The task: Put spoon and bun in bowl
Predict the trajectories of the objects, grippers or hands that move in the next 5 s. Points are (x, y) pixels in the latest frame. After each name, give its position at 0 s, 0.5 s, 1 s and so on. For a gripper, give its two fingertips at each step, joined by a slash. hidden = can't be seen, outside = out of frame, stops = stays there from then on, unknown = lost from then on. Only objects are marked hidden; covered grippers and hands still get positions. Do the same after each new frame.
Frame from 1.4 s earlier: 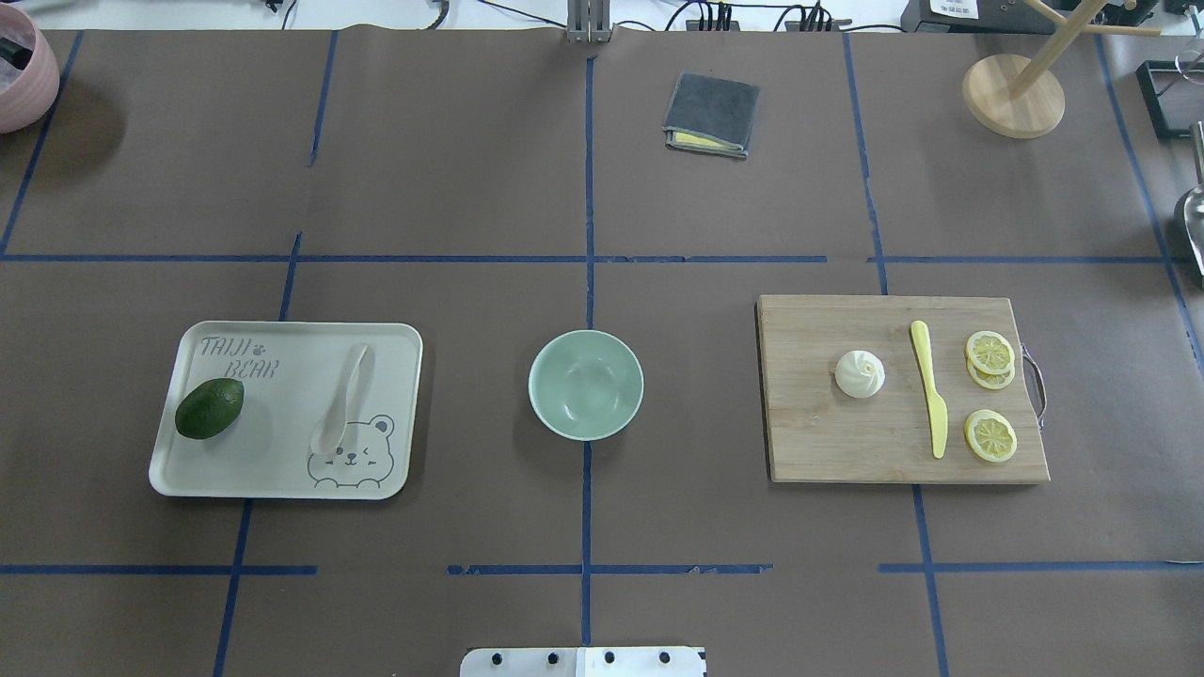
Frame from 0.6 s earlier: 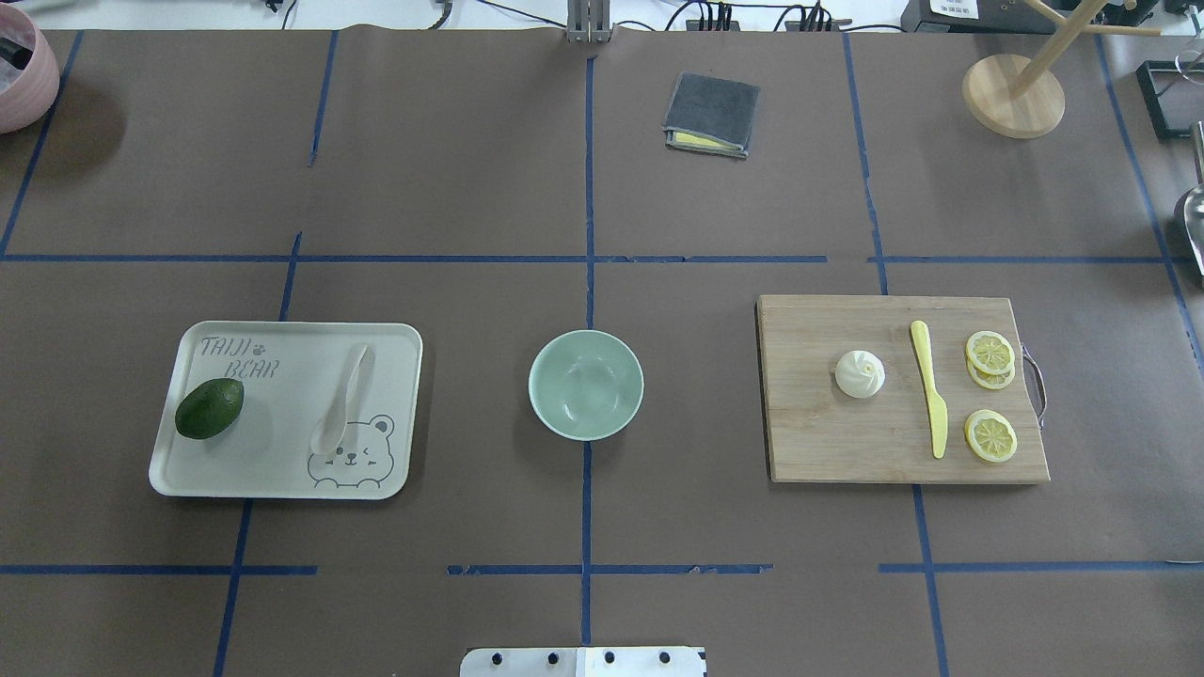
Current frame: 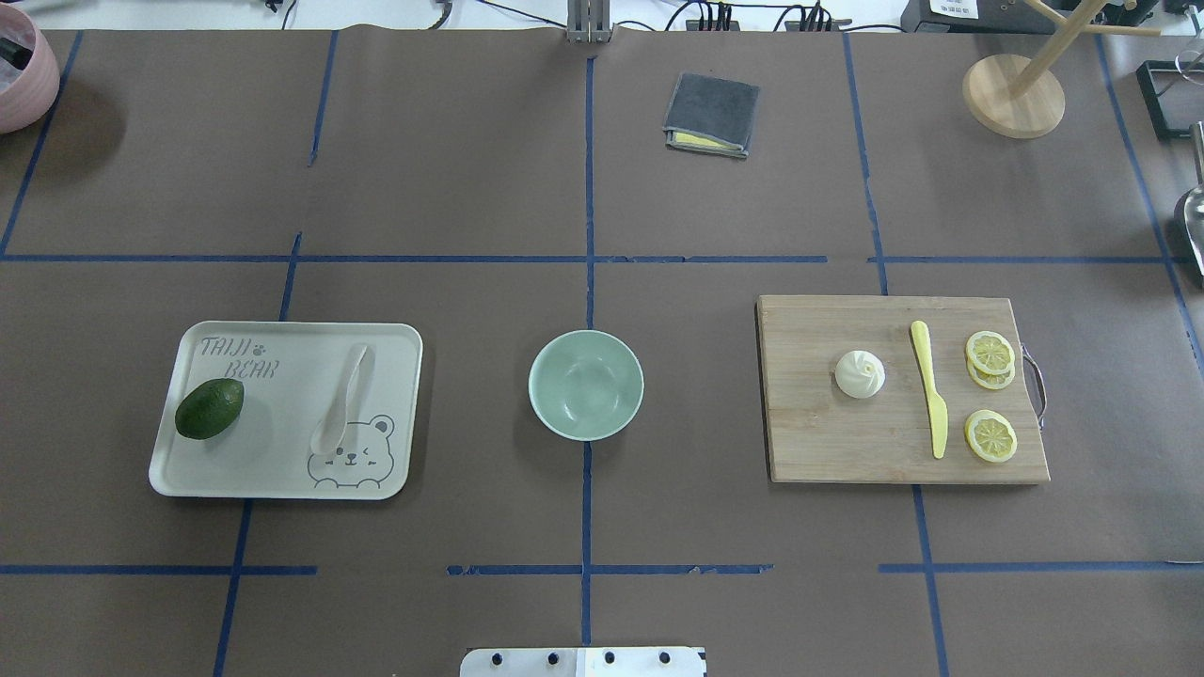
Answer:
white soup spoon: (339, 402) (339, 402) (339, 402) (339, 402) (339, 402) (347, 397) (387, 383) (479, 358) (557, 355) (575, 363) (579, 367)
robot's left gripper: outside (121, 327)/(172, 345) (260, 368)/(319, 380) (310, 383)/(368, 396) (324, 386)/(362, 394) (342, 391)/(354, 393) (399, 369)/(412, 371) (512, 337)/(525, 335) (554, 344)/(568, 341) (553, 345)/(573, 341) (536, 341)/(570, 337)

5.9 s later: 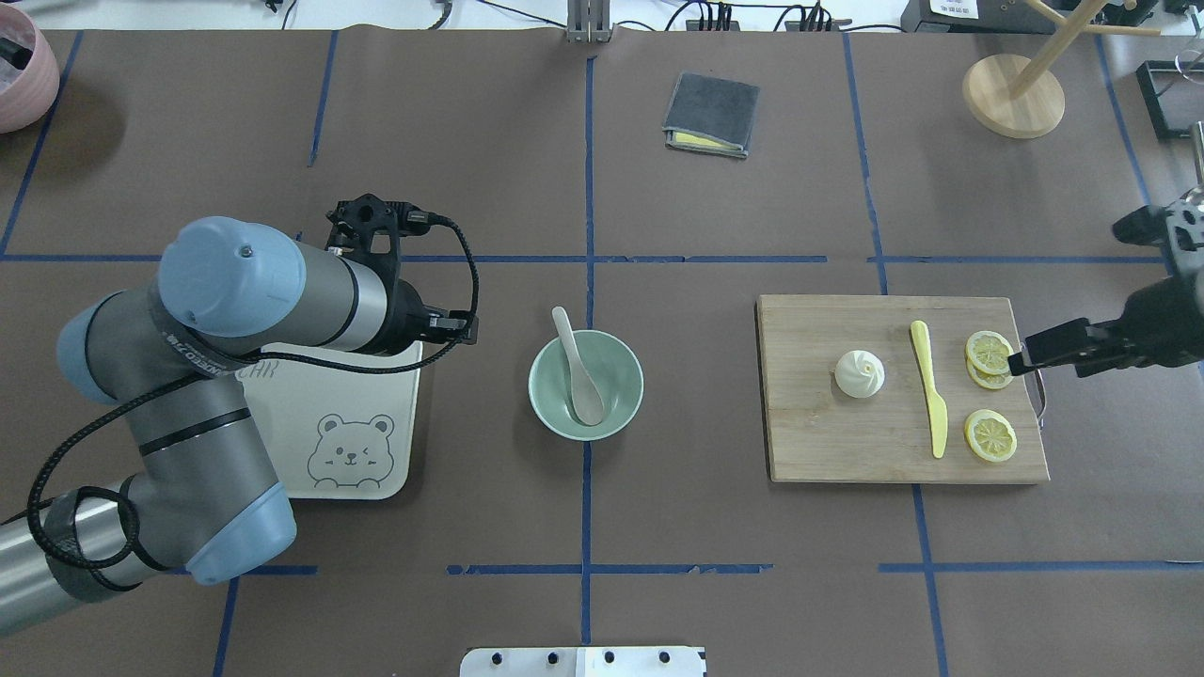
white steamed bun: (860, 374) (860, 374) (860, 374) (860, 374) (860, 374) (844, 370) (743, 368) (612, 386) (587, 405) stops
robot's left gripper: (418, 333)/(454, 336) (408, 333)/(448, 337) (405, 334)/(447, 338) (401, 335)/(444, 339) (401, 335)/(444, 339) (400, 334)/(443, 338) (344, 314)/(388, 319) (262, 290)/(309, 301) (252, 289)/(301, 301) (240, 295)/(290, 307) (120, 289)/(168, 311)
robot's right gripper: (947, 369)/(1011, 371) (862, 373)/(927, 373) (832, 376)/(895, 375) (829, 379)/(886, 378) (837, 380)/(875, 379) (834, 377)/(857, 377) (731, 361)/(753, 367) (588, 374)/(613, 384) (565, 377)/(599, 391) (563, 370)/(628, 397) (733, 347)/(799, 373)

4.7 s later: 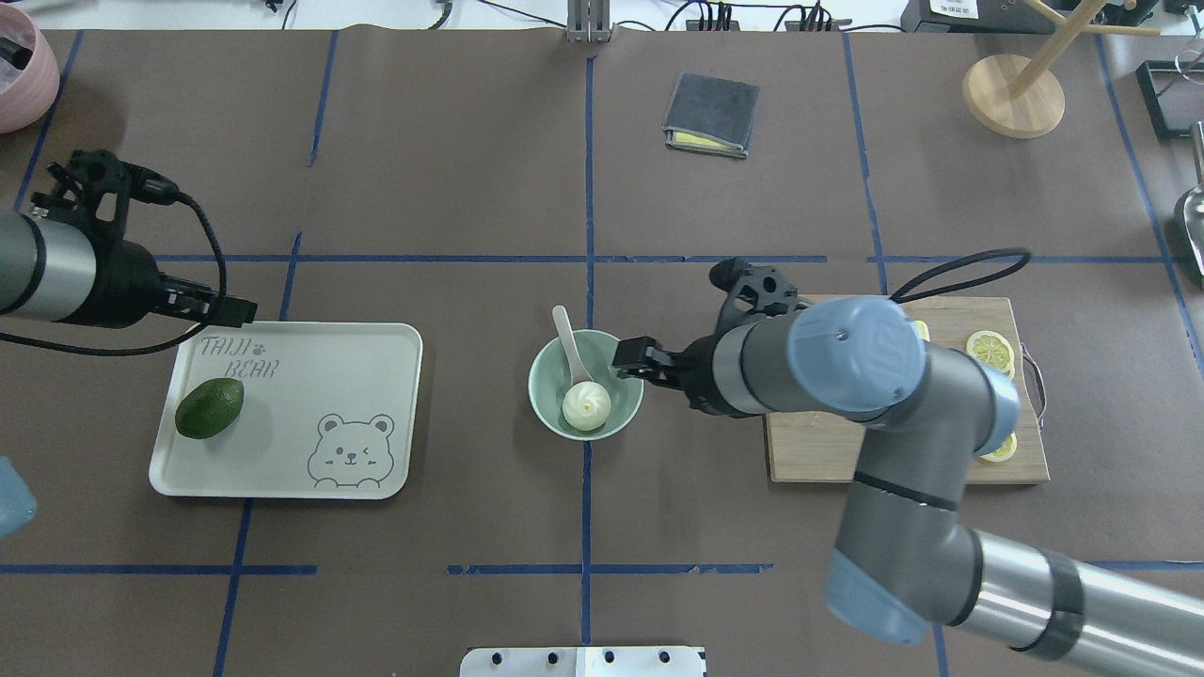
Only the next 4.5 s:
robot's left gripper: (203, 297)/(252, 312) (31, 285)/(75, 312) outside outside outside outside outside outside outside outside
robot's right gripper: (624, 368)/(689, 396) (844, 323)/(911, 342) (1106, 295)/(1171, 302) outside outside outside outside outside outside outside

